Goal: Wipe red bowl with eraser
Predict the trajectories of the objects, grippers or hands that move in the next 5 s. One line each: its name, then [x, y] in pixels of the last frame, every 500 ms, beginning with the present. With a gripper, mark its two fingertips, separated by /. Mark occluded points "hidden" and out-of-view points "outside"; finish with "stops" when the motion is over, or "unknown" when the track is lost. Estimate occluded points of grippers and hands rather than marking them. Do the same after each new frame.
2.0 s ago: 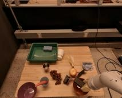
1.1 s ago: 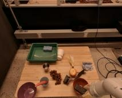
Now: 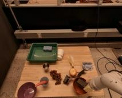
dark block eraser: [82, 83] [79, 82] [78, 87] [81, 88] [81, 88] [80, 85] [79, 83] [80, 84] [82, 86] [82, 85] [81, 82]
robot's right gripper: [86, 84]/[86, 84] [82, 82]/[83, 82] [82, 87]/[82, 86] [84, 90]/[84, 89] [87, 88]/[87, 87] [84, 84]/[85, 84] [83, 84]/[83, 83] [83, 87]/[84, 86] [86, 89]/[86, 88] [86, 85]/[86, 85] [84, 83]/[85, 82]

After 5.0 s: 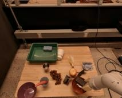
dark block eraser: [81, 82] [77, 82] [79, 85] [83, 87] [83, 84] [81, 81] [79, 82] [79, 87] [81, 88] [82, 85] [80, 81]
robot's right gripper: [84, 83]/[85, 82] [81, 83]/[81, 82] [83, 86]/[83, 85] [86, 89]/[87, 88] [88, 85]/[89, 84] [86, 82]/[86, 81] [82, 82]/[83, 81] [81, 88]/[81, 87] [85, 90]/[85, 89] [86, 86]/[86, 85] [84, 82]/[84, 81]

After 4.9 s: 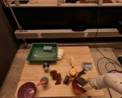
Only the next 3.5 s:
dark block eraser: [81, 81] [77, 80] [76, 82] [78, 86] [80, 85] [81, 81] [81, 79] [82, 78]
robot's right gripper: [85, 82]/[85, 82] [81, 80]/[81, 80] [80, 83]/[80, 82] [81, 86]/[81, 86] [84, 86]/[84, 85] [85, 82]/[85, 82] [85, 80]/[85, 79] [85, 79]/[85, 78]

